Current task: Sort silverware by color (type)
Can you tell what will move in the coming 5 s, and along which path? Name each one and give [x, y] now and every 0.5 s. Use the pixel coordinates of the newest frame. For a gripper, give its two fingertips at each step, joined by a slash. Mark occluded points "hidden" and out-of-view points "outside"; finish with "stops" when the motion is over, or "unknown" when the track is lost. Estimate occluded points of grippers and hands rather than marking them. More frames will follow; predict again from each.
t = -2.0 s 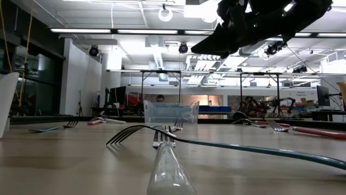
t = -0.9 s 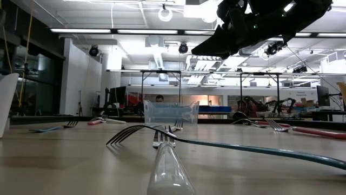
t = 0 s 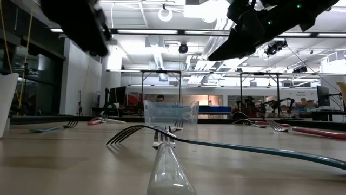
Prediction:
teal metal fork: [229, 146] [229, 146] [229, 146] [229, 146] [230, 146] [231, 146] [232, 146] [233, 143] [235, 142] [194, 84] [147, 71]
robot's left gripper: [110, 57]/[110, 57] [145, 72]/[145, 72] [155, 40]/[148, 31] [188, 71]/[177, 62] [199, 115]/[189, 116] [203, 138]/[194, 143] [204, 137]/[196, 142] [203, 136]/[195, 139] [200, 149]/[199, 150] [182, 90]/[182, 90] [148, 75]/[148, 75]
robot's right gripper: [209, 59]/[209, 59] [218, 71]/[218, 71] [217, 71]/[217, 71] [219, 73]/[219, 73] [221, 76]/[221, 76] [221, 76]/[221, 76] [221, 76]/[221, 76] [221, 76]/[221, 76] [220, 75]/[220, 75] [222, 77]/[222, 77] [223, 71]/[223, 71]

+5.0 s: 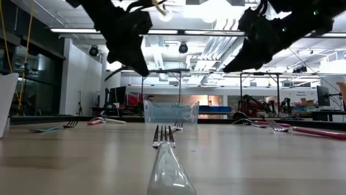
teal metal fork: [147, 71] [165, 50] [175, 39] [177, 37] [178, 38] [188, 35] [198, 65] [197, 83] [190, 95] [187, 101] [182, 108]
robot's left gripper: [148, 75]/[148, 75] [177, 42]/[177, 42] [181, 43]/[181, 42] [182, 35]/[182, 34] [183, 37]/[185, 34] [172, 40]/[175, 34] [167, 43]/[168, 41] [155, 49]/[155, 49] stops
robot's right gripper: [223, 71]/[223, 71] [196, 57]/[197, 62] [167, 44]/[176, 47] [169, 53]/[173, 54] [170, 54]/[170, 54] [186, 51]/[186, 51] [188, 69]/[188, 69] [190, 85]/[190, 85] [187, 98]/[187, 98] [183, 100]/[183, 101] [185, 104]/[187, 107]

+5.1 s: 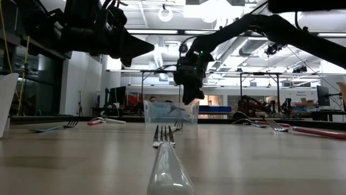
robot's right gripper: [184, 102]/[186, 105] [187, 87]/[188, 89] [183, 92]/[183, 92] [184, 107]/[184, 107] [181, 113]/[181, 112] [182, 97]/[182, 96] [201, 78]/[201, 78] [231, 85]/[231, 85] [255, 93]/[257, 93] [266, 107]/[270, 107] [263, 120]/[266, 119]

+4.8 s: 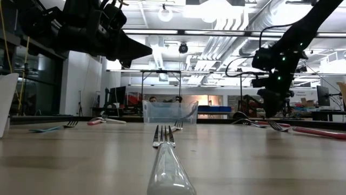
red-handled fork: [261, 123] [261, 123] [261, 123] [261, 123] [261, 123] [261, 123] [257, 109] [230, 71] [215, 27] [213, 12] [208, 14]
yellow plastic basket: [343, 95] [343, 95] [340, 101] [335, 111] stops
robot's left gripper: [152, 51]/[152, 51] [152, 52]/[152, 52] [152, 52]/[152, 52] [152, 52]/[152, 52] [152, 52]/[152, 52] [152, 52]/[152, 52] [152, 52]/[152, 52] [155, 53]/[155, 53] [176, 34]/[178, 30] [195, 17]/[200, 8] [211, 16]/[217, 6]
robot's right gripper: [268, 119]/[271, 118] [264, 122]/[267, 121] [255, 117]/[258, 116] [258, 123]/[260, 122] [258, 123]/[260, 123] [258, 126]/[259, 125] [258, 116]/[258, 115] [223, 67]/[224, 67] [213, 14]/[212, 15] outside/[212, 0] outside

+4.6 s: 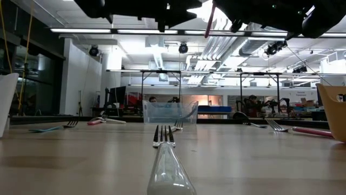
red-handled fork: [213, 11] [207, 15] [201, 20] [195, 24] [114, 12] [70, 17] [21, 55] hidden hidden hidden hidden
white plastic basket: [6, 102] [6, 102] [6, 102] [6, 102] [6, 102] [6, 102] [6, 102] [5, 93] stops
robot's left gripper: [197, 14]/[202, 4] [214, 13]/[220, 4] [217, 11]/[218, 8] [201, 23]/[203, 21] [122, 26]/[123, 22] outside outside outside outside outside [67, 45]/[67, 45]
robot's right gripper: outside outside outside [210, 1]/[210, 7] [213, 15]/[214, 16] [213, 16]/[213, 16] [213, 19]/[213, 19] [212, 21]/[212, 21] [212, 22]/[212, 22] [212, 24]/[212, 24] [212, 33]/[212, 33]

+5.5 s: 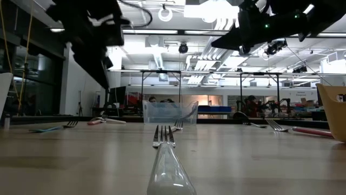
robot's left gripper: [108, 88]/[108, 88] [109, 101]/[109, 101] [116, 111]/[114, 111] [117, 112]/[112, 114] [120, 117]/[115, 120] [121, 117]/[116, 120] [120, 111]/[115, 114] [124, 103]/[124, 103] [126, 113]/[126, 113] [124, 114]/[125, 114] [120, 120]/[121, 121]
robot's right gripper: [211, 45]/[211, 45] [211, 50]/[211, 50] [211, 52]/[211, 52] stops

